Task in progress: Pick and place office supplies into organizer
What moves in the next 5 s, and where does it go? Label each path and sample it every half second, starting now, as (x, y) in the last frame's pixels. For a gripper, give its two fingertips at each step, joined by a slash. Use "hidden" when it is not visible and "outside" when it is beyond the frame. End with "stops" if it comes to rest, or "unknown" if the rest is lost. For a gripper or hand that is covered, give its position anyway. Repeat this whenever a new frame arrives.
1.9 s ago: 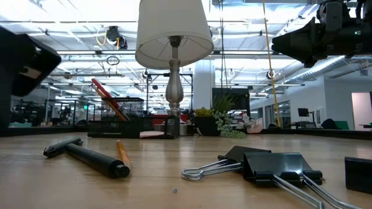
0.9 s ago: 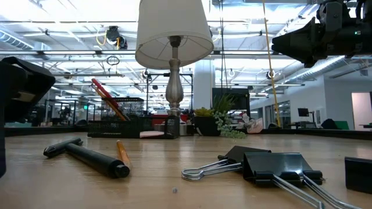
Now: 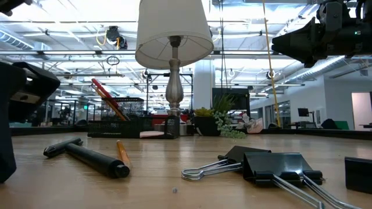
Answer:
black pen: hidden hidden hidden (20, 77) (49, 63) (62, 79) (68, 119) (71, 135) stops
robot's left gripper: outside outside (6, 108)/outside (79, 72)/(76, 72) (98, 67)/(98, 67) (108, 49)/(108, 49) (105, 43)/(105, 42) (101, 60)/(100, 60) (74, 73)/(71, 70) (93, 80)/(87, 74) (72, 105)/(66, 100)

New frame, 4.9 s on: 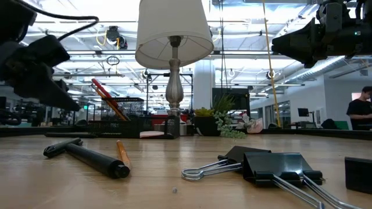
robot's left gripper: (79, 106)/(73, 102) (65, 63)/(61, 55) (60, 73)/(54, 69) (46, 103)/(41, 103) (68, 100)/(63, 99) (83, 102)/(80, 102) (107, 86)/(113, 84) (138, 42)/(147, 34) (127, 84)/(139, 75) (146, 83)/(158, 67) (155, 81)/(162, 61)

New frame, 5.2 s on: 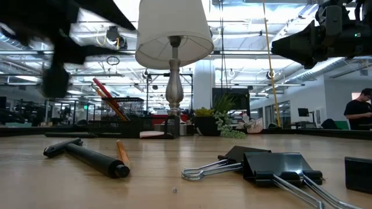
robot's left gripper: (128, 51)/(132, 31) outside outside outside outside outside outside outside outside outside (93, 34)/(93, 19)

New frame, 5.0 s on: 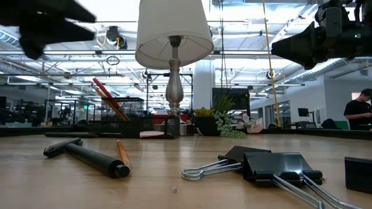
robot's left gripper: (93, 34)/(93, 19) (73, 30)/(65, 17) (98, 20)/(98, 11) (64, 69)/(63, 65) (64, 96)/(60, 96) (75, 106)/(72, 106) (73, 119)/(69, 121) (75, 122)/(70, 124) (63, 117)/(62, 119) (70, 108)/(70, 109) (67, 102)/(67, 102)

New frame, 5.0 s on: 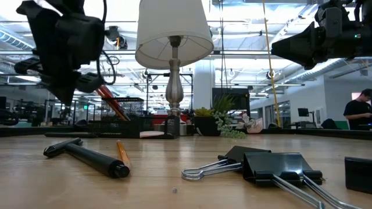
black pen: (71, 135) (71, 135) (71, 135) (71, 135) (71, 137) (63, 140) (61, 140) (61, 140) (62, 141) (65, 141) (62, 134)
black pen: (63, 147) (63, 147) (63, 147) (63, 147) (63, 147) (63, 147) (63, 147) (63, 147) (62, 147) (60, 148) (55, 149)
robot's left gripper: (67, 102)/(67, 102) (61, 113)/(61, 113) (60, 127)/(61, 127) (62, 135)/(62, 135) (58, 137)/(58, 137) (58, 132)/(60, 131) (49, 125)/(56, 119) (37, 149)/(43, 149) (36, 149)/(36, 149) (40, 146)/(40, 147) (40, 134)/(38, 134)
robot's right gripper: (273, 51)/(272, 55) (273, 51)/(272, 55) (273, 51)/(272, 55) (273, 51)/(272, 55) (273, 51)/(272, 55) (273, 51)/(272, 55) (273, 51)/(272, 55) (273, 51)/(272, 55) (273, 51)/(272, 55) (272, 51)/(272, 52) (274, 34)/(272, 41)

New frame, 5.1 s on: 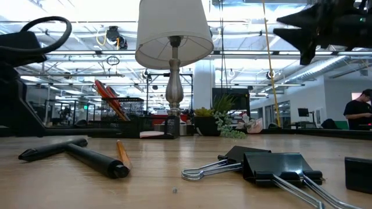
black pen: (60, 132) (75, 128) (96, 124) (111, 116) (123, 100) (135, 89) (147, 71) (152, 63) (146, 52) (139, 41) (135, 37)
robot's left gripper: (44, 130)/(43, 130) (52, 125)/(51, 125) (75, 123)/(75, 121) (97, 116)/(98, 113) (119, 101)/(121, 97) (126, 88)/(128, 82) (133, 72)/(135, 65) (126, 70)/(126, 54) (72, 102)/(67, 95) (48, 88)/(40, 84) (55, 74)/(50, 70)
robot's right gripper: (275, 26)/(273, 35) (267, 60)/(266, 69) (184, 37)/(182, 39) (143, 70)/(142, 54) (148, 101)/(146, 77) (146, 102)/(144, 81) (145, 93)/(145, 91) (151, 87)/(151, 87) (137, 71)/(137, 71) (116, 49)/(116, 49) (104, 48)/(104, 48)

